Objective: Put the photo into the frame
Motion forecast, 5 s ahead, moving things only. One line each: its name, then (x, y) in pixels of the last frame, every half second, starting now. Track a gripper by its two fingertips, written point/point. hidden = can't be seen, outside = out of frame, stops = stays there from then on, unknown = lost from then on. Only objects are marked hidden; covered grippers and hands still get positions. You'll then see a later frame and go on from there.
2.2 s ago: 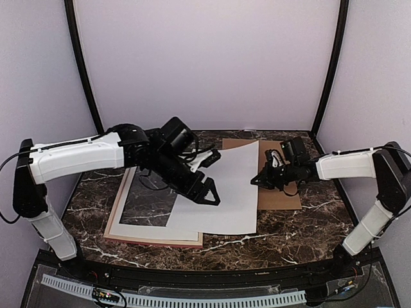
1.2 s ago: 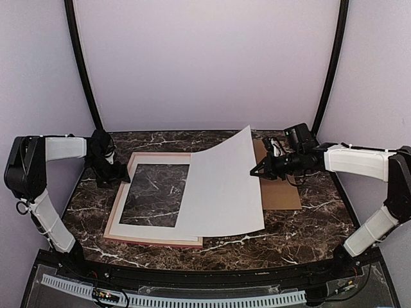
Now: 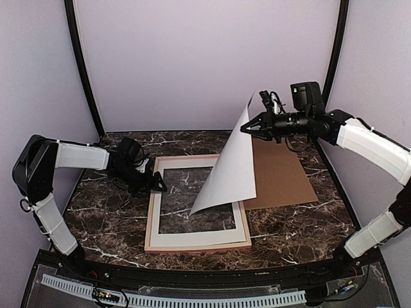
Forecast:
white photo sheet: (231, 167) (191, 175) (182, 188) (192, 202) (192, 201) (194, 201) stops
robot's left gripper: (150, 195)/(166, 190) (116, 171)/(133, 163) (109, 170)/(127, 161) (114, 171)/(132, 163) (122, 175)/(141, 168) (124, 176)/(142, 170) (125, 177)/(143, 170) (125, 177)/(144, 171) (126, 177)/(144, 172) (127, 178)/(146, 172) (133, 180)/(152, 176)
robot's right gripper: (242, 130)/(242, 130) (191, 137)/(191, 137) (212, 171)/(212, 171) (225, 191)/(225, 191) (226, 189)/(226, 190) (226, 186)/(226, 186) (227, 187)/(227, 187) (228, 189)/(229, 189) (227, 189)/(231, 190) (226, 188)/(238, 190) (247, 177)/(262, 179)

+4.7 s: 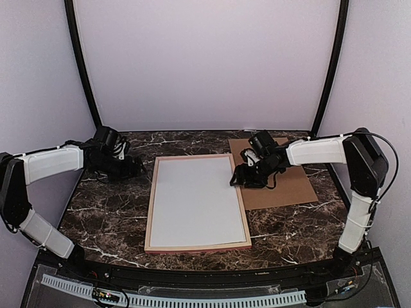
white photo sheet: (196, 201) (196, 201) (196, 201) (195, 201) (179, 201) (175, 201) stops
wooden picture frame: (196, 202) (196, 202) (196, 202) (195, 202) (179, 202) (175, 201) stops
robot's left gripper: (128, 178)/(147, 173) (139, 183)/(157, 180) (146, 189)/(159, 188) (145, 190)/(155, 190) (131, 185)/(141, 185) (139, 166)/(156, 165) (201, 168)/(217, 168) (236, 187)/(253, 190) (235, 193)/(251, 194) (233, 194)/(249, 195) (228, 197)/(244, 197)
robot's right gripper: (232, 184)/(246, 186) (267, 175)/(282, 178) (273, 181)/(288, 184) (280, 176)/(295, 180) (298, 173)/(312, 179) (304, 178)/(318, 183) (302, 181)/(314, 187) (301, 181)/(314, 187) (300, 181)/(312, 187) (303, 184)/(310, 190) (304, 168)/(308, 173)

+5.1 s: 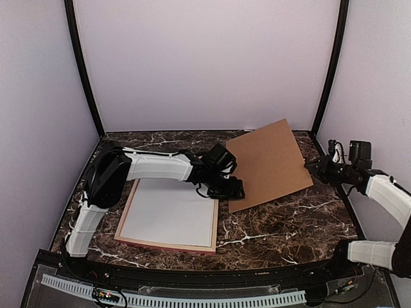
brown backing board: (265, 166) (264, 160) (257, 160) (245, 155) (233, 154) (226, 153) (222, 153) (218, 156) (218, 160) (221, 166) (223, 176)
robot's left gripper: (229, 198)/(245, 198) (244, 207)/(259, 207) (243, 196)/(259, 197) (239, 177)/(256, 176) (211, 141)/(229, 136) (209, 130)/(227, 123) (208, 134)/(225, 127) (206, 135)/(222, 129) (204, 136)/(214, 132) (203, 142)/(208, 140) (206, 153)/(207, 152)
robot's right gripper: (304, 165)/(308, 169) (292, 157)/(295, 161) (280, 150)/(285, 157) (256, 145)/(263, 151) (234, 145)/(242, 151) (222, 148)/(231, 154) (216, 149)/(225, 155) (211, 147)/(219, 155) (212, 149)/(220, 156) (221, 162)/(230, 168) (233, 163)/(242, 169)

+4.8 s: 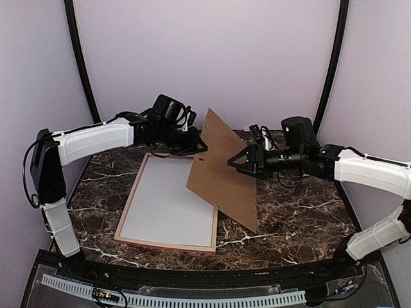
brown backing board: (225, 171) (221, 184) (193, 171) (182, 178) (172, 186) (170, 189) (171, 190) (171, 192) (172, 193) stops
robot's left gripper: (204, 150)/(207, 149) (199, 160)/(200, 159) (160, 152)/(160, 151) (130, 159)/(130, 158) (134, 170)/(134, 169) (135, 175)/(135, 174) (136, 176)/(136, 175) (136, 178)/(136, 177) (137, 181)/(137, 180) (137, 184)/(137, 183) (139, 185)/(140, 184)
robot's right gripper: (229, 163)/(237, 169) (249, 157)/(258, 164) (250, 163)/(260, 169) (246, 170)/(257, 175) (244, 172)/(255, 177) (244, 174)/(255, 178) (243, 174)/(254, 179) (243, 178)/(254, 183) (242, 180)/(253, 184) (242, 181)/(253, 186) (242, 183)/(252, 188)

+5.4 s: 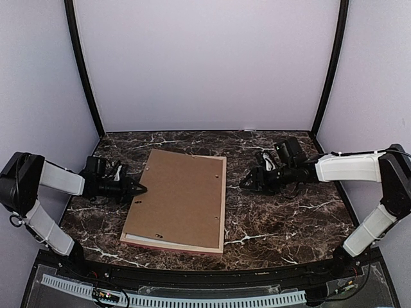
wooden picture frame: (179, 202) (180, 202) (180, 202) (180, 202) (180, 202) (180, 202) (180, 202) (180, 202) (180, 202) (187, 205) (205, 215)
brown backing board: (179, 198) (179, 200) (180, 201) (180, 201) (180, 201) (180, 201) (180, 201) (180, 201) (180, 201) (187, 204) (205, 215)
robot's left gripper: (144, 194)/(146, 189) (142, 199)/(152, 190) (142, 199)/(155, 192) (138, 197)/(154, 192) (139, 197)/(156, 193) (138, 196)/(157, 195) (138, 193)/(157, 192) (133, 187)/(152, 185) (137, 188)/(154, 182) (144, 191)/(159, 186) (161, 209)/(176, 207)
robot's right gripper: (241, 185)/(251, 190) (240, 186)/(250, 191) (240, 189)/(250, 194) (240, 190)/(250, 195) (240, 192)/(250, 197) (239, 192)/(249, 197) (239, 192)/(249, 197) (230, 202)/(242, 205) (218, 203)/(230, 206) (220, 203)/(231, 205) (245, 213)/(258, 215)

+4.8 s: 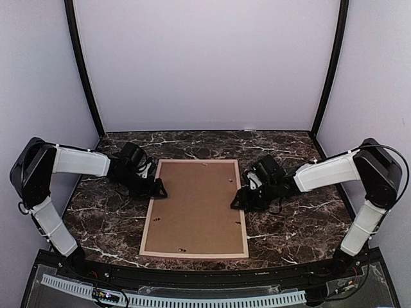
wooden picture frame: (196, 209) (211, 219) stops
brown backing board: (196, 208) (211, 219) stops
robot's left gripper: (152, 199)/(167, 196) (162, 209)/(174, 208) (164, 209)/(171, 209) (166, 207)/(170, 206) stops
robot's right gripper: (231, 206)/(243, 208) (247, 207)/(260, 208) (248, 190)/(264, 191) (247, 188)/(263, 187) (245, 186)/(259, 185) (245, 188)/(258, 187) (248, 189)/(258, 188) (250, 189)/(259, 188) (251, 189)/(259, 188) (252, 190)/(259, 188) (253, 192)/(263, 189)

